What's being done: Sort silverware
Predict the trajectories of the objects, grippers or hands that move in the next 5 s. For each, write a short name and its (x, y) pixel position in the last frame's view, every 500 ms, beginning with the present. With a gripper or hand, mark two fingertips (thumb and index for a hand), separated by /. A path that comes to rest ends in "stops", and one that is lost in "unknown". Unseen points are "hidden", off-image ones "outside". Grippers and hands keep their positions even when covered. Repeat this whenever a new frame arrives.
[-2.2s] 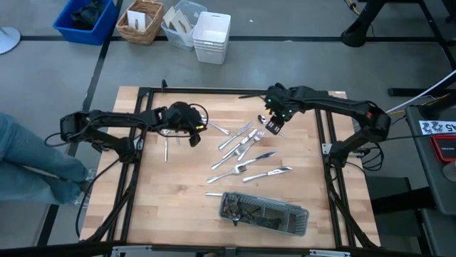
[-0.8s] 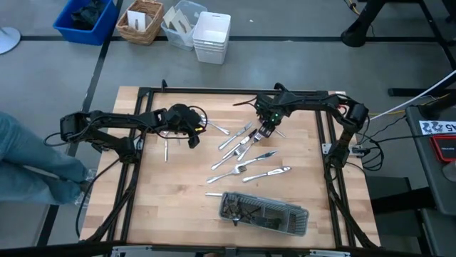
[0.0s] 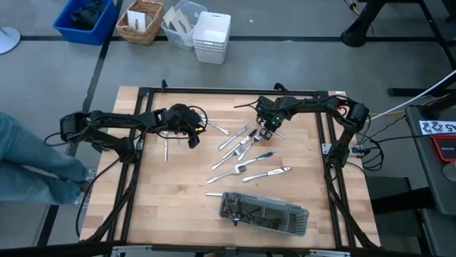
silver spoon: (271, 126) (270, 126) (262, 119) (249, 122) (241, 124) (238, 124) (236, 124) (234, 124) (234, 125) (233, 125) (229, 138)
robot's left gripper: (205, 129)/(205, 130) (206, 128)/(207, 129) (209, 125)/(210, 126) (212, 123)/(212, 124) (218, 131)/(218, 133) (222, 128)/(223, 130) (223, 118)/(226, 123) (222, 111)/(225, 115) (222, 112)/(223, 113) (223, 113)/(223, 113) (224, 115)/(224, 115)
robot's right gripper: (269, 128)/(270, 127) (268, 126)/(269, 126) (262, 120)/(262, 120) (250, 123)/(250, 123) (239, 127)/(239, 126) (239, 118)/(239, 118) (237, 117)/(237, 117) (233, 119)/(233, 118) (231, 120)/(231, 120) (230, 122)/(231, 118) (239, 118)/(241, 113)

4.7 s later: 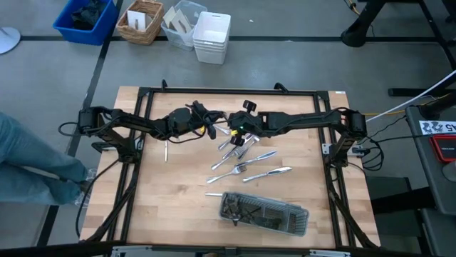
silver spoon: (232, 125) (227, 147) (223, 169) (225, 185) (229, 199) (231, 205) (231, 207) (229, 207) (227, 203) stops
robot's left gripper: (223, 113)/(223, 113) (224, 120)/(224, 121) (212, 150)/(212, 150) (214, 179)/(214, 179) (222, 189)/(222, 189) (224, 199)/(224, 199) (226, 199)/(225, 201) (228, 197)/(223, 203) (220, 179)/(217, 186) (215, 181)/(213, 187) (221, 188)/(218, 193)
robot's right gripper: (232, 122)/(234, 118) (245, 114)/(247, 109) (256, 109)/(259, 104) (256, 108)/(259, 103) (256, 107)/(258, 103) (261, 111)/(263, 107) (266, 119)/(268, 115) stops

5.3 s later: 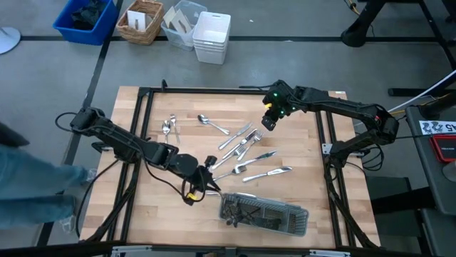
silver spoon: (227, 203) (228, 205) (229, 208) (229, 210) stops
robot's left gripper: (220, 190)/(220, 191) (222, 190)/(222, 190) (217, 196)/(217, 196) (219, 198)/(217, 200) (214, 177)/(212, 180) (211, 160)/(210, 162) (210, 154)/(209, 156) stops
robot's right gripper: (263, 118)/(265, 114) (263, 118)/(265, 114) (263, 118)/(265, 114) (263, 118)/(265, 114) (261, 124)/(262, 120) (260, 126)/(263, 123) (261, 130)/(263, 127) stops

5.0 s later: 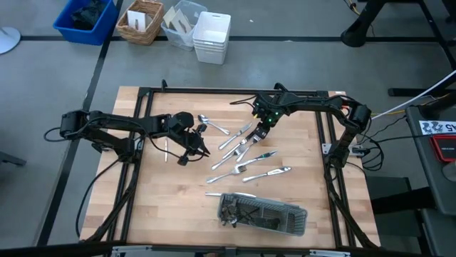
silver fork: (249, 146) (248, 147) (246, 150) (242, 144) (246, 134) (253, 140) (254, 169) (255, 174) (259, 191) (255, 201) (250, 206)
robot's right gripper: (259, 131)/(262, 128) (258, 135)/(260, 132) (256, 138)/(256, 138) (250, 131)/(250, 131) (259, 116)/(259, 116) (263, 121)/(263, 121) (265, 154)/(265, 154) (268, 163)/(268, 162) (268, 179)/(268, 179) (260, 191)/(260, 191) (256, 200)/(256, 199)

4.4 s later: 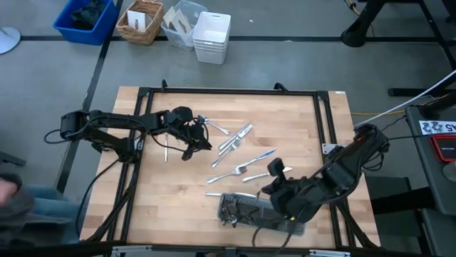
silver fork: (256, 200) (251, 205) (246, 209) (244, 210) stops
robot's left gripper: (211, 147)/(211, 149) (211, 148)/(211, 149) (211, 148)/(210, 149) (211, 148)/(210, 149) (211, 148)/(210, 149) (205, 142)/(205, 143) (203, 121)/(204, 122) (198, 113)/(199, 114) (194, 109)/(196, 110) stops
robot's right gripper: (262, 190)/(262, 189) (256, 197)/(256, 197) (254, 201)/(253, 200) (254, 202)/(253, 201) (253, 202)/(252, 198) (256, 190)/(255, 186) (266, 148)/(265, 144) (267, 126)/(267, 123) (272, 115)/(272, 111) (284, 118)/(284, 115) (288, 123)/(288, 120)

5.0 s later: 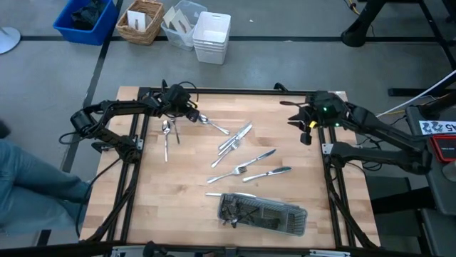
silver spoon: (212, 124) (212, 124) (213, 124) (217, 123) (220, 113) (219, 127) (217, 167) (217, 193) (216, 199) (214, 202) (219, 202)
human hand: outside outside (33, 150)/(39, 153) (47, 141)/(56, 138) outside outside outside outside outside outside outside
robot's left gripper: (191, 110)/(196, 112) (193, 113)/(197, 114) (200, 117)/(204, 119) (205, 120)/(205, 120) (209, 104)/(209, 104) (204, 112)/(204, 112) (202, 158)/(202, 158) (207, 179)/(207, 179) (203, 190)/(203, 190) stops

